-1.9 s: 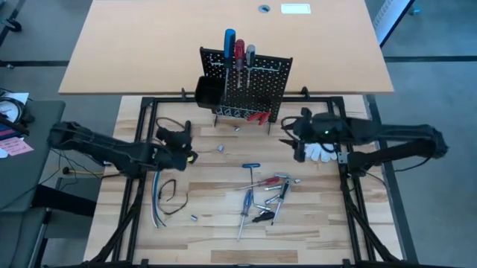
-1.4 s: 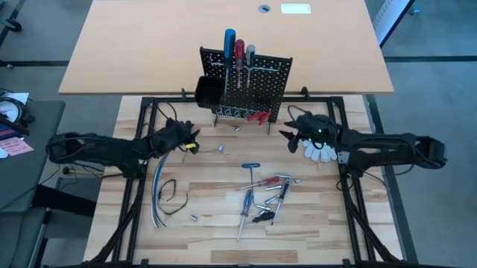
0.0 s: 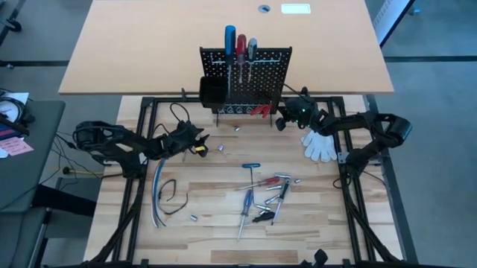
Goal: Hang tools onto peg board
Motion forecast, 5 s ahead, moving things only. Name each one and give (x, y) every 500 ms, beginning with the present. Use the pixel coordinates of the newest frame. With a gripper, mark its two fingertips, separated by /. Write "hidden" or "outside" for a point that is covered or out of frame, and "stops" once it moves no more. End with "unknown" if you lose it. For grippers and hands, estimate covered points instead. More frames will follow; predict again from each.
red-handled screwdriver: (260, 183) (260, 183) (260, 183) (260, 183) (260, 183) (261, 183) (258, 174) (264, 148) (276, 121) (279, 132) (279, 132)
long metal socket: (274, 188) (274, 188) (274, 188) (274, 188) (274, 188) (274, 192) (274, 198) stops
robot's left gripper: (205, 130)/(210, 135) (206, 131)/(210, 136) (204, 139)/(208, 145) (217, 177)/(217, 185) (239, 187)/(239, 196) (242, 187)/(242, 190) (238, 177)/(238, 177) (246, 160)/(246, 160) (265, 136)/(265, 136) (266, 145)/(266, 145) (267, 145)/(267, 145)
robot's right gripper: (277, 107)/(277, 107) (278, 106)/(279, 106) (284, 112)/(284, 112) (277, 166)/(277, 165) (280, 190)/(279, 183) (280, 191)/(279, 183) (281, 189)/(280, 183) (289, 184)/(288, 179) (290, 179)/(290, 174) (307, 152)/(309, 142) (288, 138)/(291, 117)

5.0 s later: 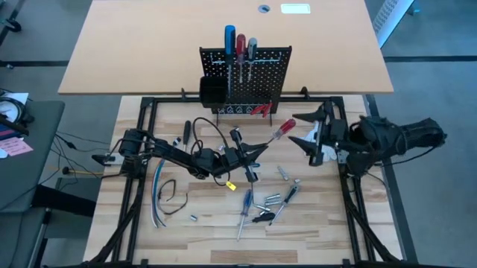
red-handled screwdriver: (279, 132) (279, 132) (271, 106) (262, 78) (263, 59) stops
robot's left gripper: (267, 145)/(267, 145) (267, 145)/(267, 145) (263, 145)/(266, 152) (259, 155)/(262, 163) (259, 155)/(262, 163) (259, 155)/(262, 163) (259, 155)/(262, 163) (260, 158)/(262, 166) (245, 190)/(244, 198) (242, 197)/(245, 207) (244, 189)/(250, 201)
robot's right gripper: (288, 138)/(292, 117) (281, 130)/(283, 121) (272, 111)/(274, 105) (256, 64)/(259, 59) (259, 45)/(263, 40) (260, 43)/(264, 39) (259, 45)/(265, 38) (279, 60)/(284, 52) (285, 148)/(285, 138) (288, 197)/(287, 187) (297, 206)/(296, 197)

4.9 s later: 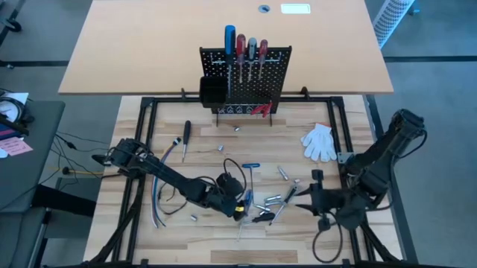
blue-handled screwdriver: (244, 212) (244, 212) (243, 204) (238, 192) (232, 188) (231, 186) (230, 184) (246, 145) (261, 106) (274, 74) (275, 72)
robot's left gripper: (243, 189)/(249, 200) (246, 191)/(251, 203) (243, 192)/(244, 197) (240, 172)/(243, 177) (240, 180)/(241, 187) (239, 175)/(240, 182) (239, 175)/(240, 181) (239, 173)/(241, 186) (234, 167)/(239, 180) stops
robot's right gripper: (296, 205)/(295, 196) (298, 209)/(297, 200) (297, 209)/(296, 201) (284, 198)/(284, 190) (264, 185)/(264, 170) (246, 183)/(246, 167) (236, 186)/(235, 173) (242, 179)/(241, 172) (264, 121)/(266, 114) (272, 62)/(276, 56) (277, 51)/(281, 46)

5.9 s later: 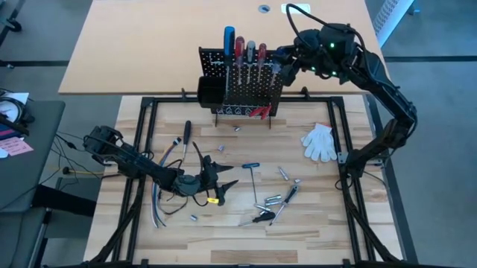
blue-handled screwdriver: (277, 68) (275, 65) (274, 62) (273, 60) stops
robot's left gripper: (234, 168)/(238, 180) (234, 168)/(238, 180) (234, 168)/(238, 180) (234, 168)/(238, 180) (234, 168)/(238, 180) (234, 168)/(238, 180) (219, 162)/(225, 174) (214, 161)/(219, 172) (215, 173)/(217, 186) (191, 185)/(195, 198) (168, 215)/(165, 229)
robot's right gripper: (275, 56)/(280, 50) (277, 65)/(280, 59) (277, 50)/(281, 44) (271, 49)/(276, 44) (267, 46)/(276, 38) (279, 58)/(286, 47) (281, 120)/(284, 108) (276, 177)/(276, 167) (268, 195)/(267, 185) (268, 198)/(266, 187) (266, 194)/(265, 183)

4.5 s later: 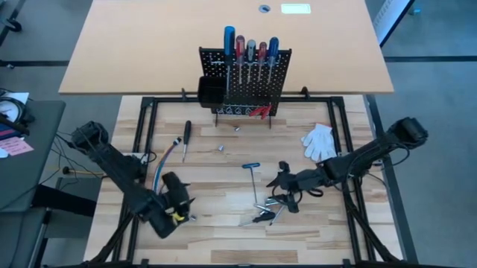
safety glasses: (171, 197) (171, 197) (171, 197) (175, 193) (198, 183) (229, 180) (235, 177) (239, 178) stops
robot's left gripper: (191, 185)/(195, 198) (168, 215)/(165, 229) (165, 205)/(162, 217) (175, 209)/(175, 210) (202, 199)/(202, 199) (229, 197)/(229, 197) (233, 185)/(233, 189) (212, 200)/(210, 205) (195, 221)/(194, 227) (197, 214)/(194, 223) (196, 217)/(194, 224)

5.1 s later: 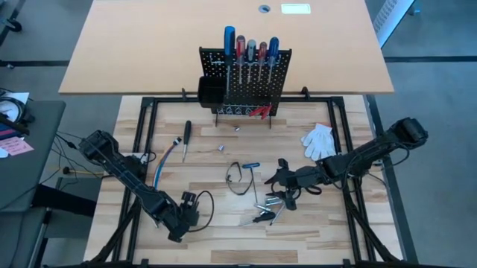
short metal socket: hidden hidden (217, 132) hidden hidden hidden (214, 87) (213, 87) (213, 87) hidden hidden
robot's left gripper: (196, 217)/(194, 222) (213, 204)/(213, 206) (223, 139)/(224, 141) (211, 91)/(212, 93) (215, 87)/(217, 91) (207, 81)/(212, 88) (198, 110)/(202, 117) (228, 165)/(230, 171) (239, 173)/(241, 179) (245, 175)/(246, 181) (248, 184)/(248, 192)
robot's right gripper: (266, 195)/(264, 184) (266, 196)/(265, 185) (267, 196)/(265, 185) (267, 185)/(266, 175) (273, 183)/(271, 173) (273, 184)/(272, 173) (272, 190)/(270, 180) (276, 197)/(275, 188) (277, 193)/(276, 187) (271, 194)/(270, 191) (267, 181)/(267, 180)

